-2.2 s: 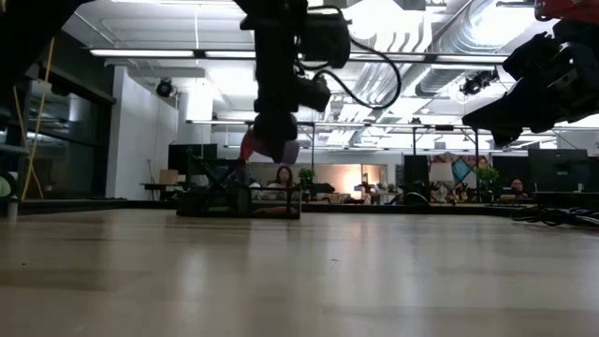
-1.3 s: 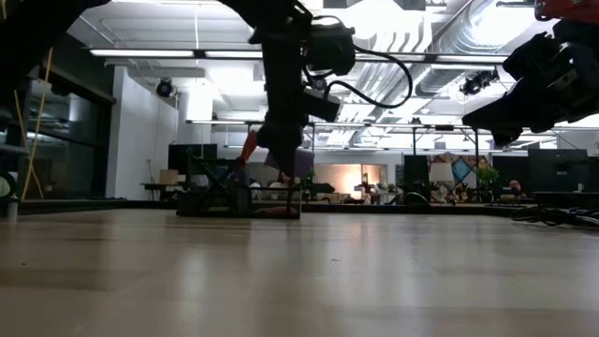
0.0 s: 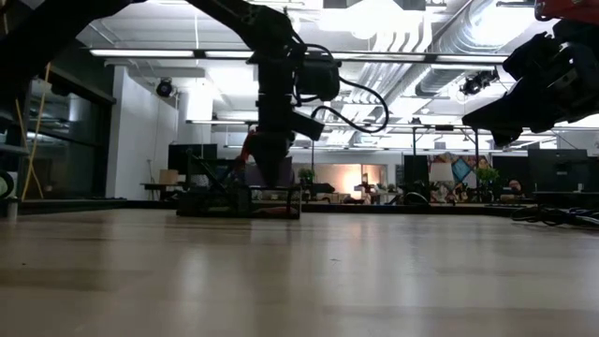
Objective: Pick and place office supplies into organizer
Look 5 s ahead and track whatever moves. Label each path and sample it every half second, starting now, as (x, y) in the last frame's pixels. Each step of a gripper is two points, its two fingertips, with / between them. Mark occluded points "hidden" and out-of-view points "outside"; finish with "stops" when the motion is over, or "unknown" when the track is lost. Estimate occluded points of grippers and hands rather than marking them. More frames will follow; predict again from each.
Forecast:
purple sticky note pad: (269, 173) (269, 201) stops
robot's left gripper: (275, 172)/(270, 181) (278, 179)/(269, 192) (279, 168)/(269, 179) (293, 135)/(302, 142) (252, 139)/(216, 156) (143, 141)/(178, 167) (85, 144)/(149, 160) (11, 207)/(87, 201) outside outside outside

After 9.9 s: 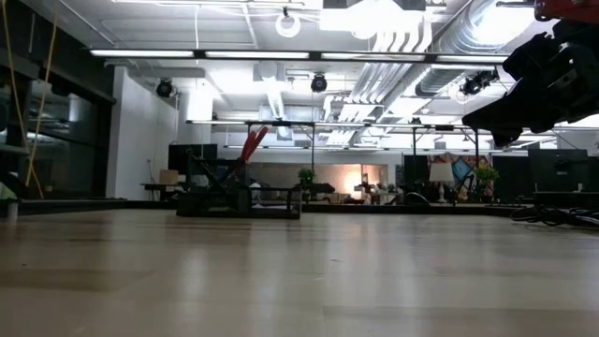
black pen: hidden hidden hidden (40, 185) (83, 160) (132, 132) (177, 107) (199, 114) (215, 125) (222, 142) (230, 159)
robot's left gripper: outside outside outside (57, 176)/(60, 175) (128, 104)/(128, 104) (148, 52)/(148, 52) (179, 66)/(179, 66) (197, 62)/(197, 62) (210, 88)/(210, 88) (217, 112)/(217, 112) (225, 117)/(225, 117)

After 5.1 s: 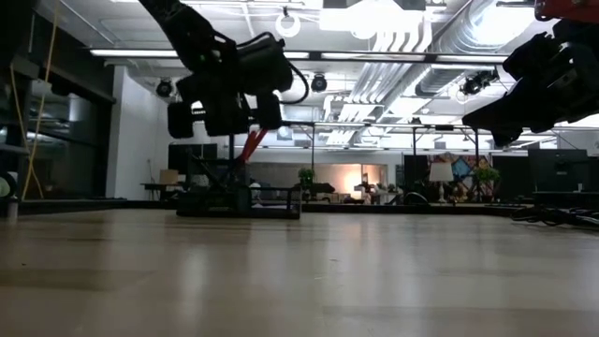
black pen: (231, 162) (230, 171) (228, 180) stops
robot's left gripper: (228, 122)/(228, 122) (236, 141)/(236, 141) (232, 128)/(242, 126) (239, 85)/(252, 85) (187, 69)/(196, 68) (139, 107)/(144, 107) (135, 87)/(142, 83) (120, 131)/(132, 127) (136, 121)/(146, 123) (143, 106)/(154, 107) (169, 81)/(179, 80)
robot's right gripper: (463, 125)/(463, 125) (463, 125)/(463, 125) (463, 125)/(463, 125) (463, 125)/(463, 125) (463, 125)/(463, 125) (463, 125)/(463, 125) (456, 91)/(456, 91) (452, 83)/(452, 83) (448, 99)/(448, 99) (452, 106)/(452, 106) (454, 106)/(454, 106)

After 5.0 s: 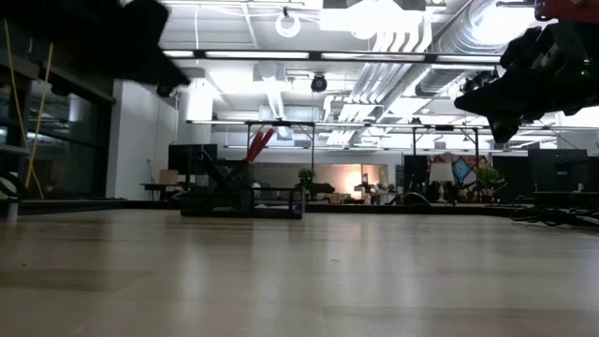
robot's left gripper: (169, 81)/(179, 80) outside (131, 2)/outside (102, 31)/(67, 13) (108, 28)/(83, 13) (120, 45)/(104, 34) stops
robot's right gripper: (454, 106)/(454, 106) (455, 111)/(455, 111) (463, 99)/(463, 99) (470, 47)/(470, 47) (488, 35)/(488, 35) (476, 83)/(476, 83) (468, 87)/(468, 87) stops

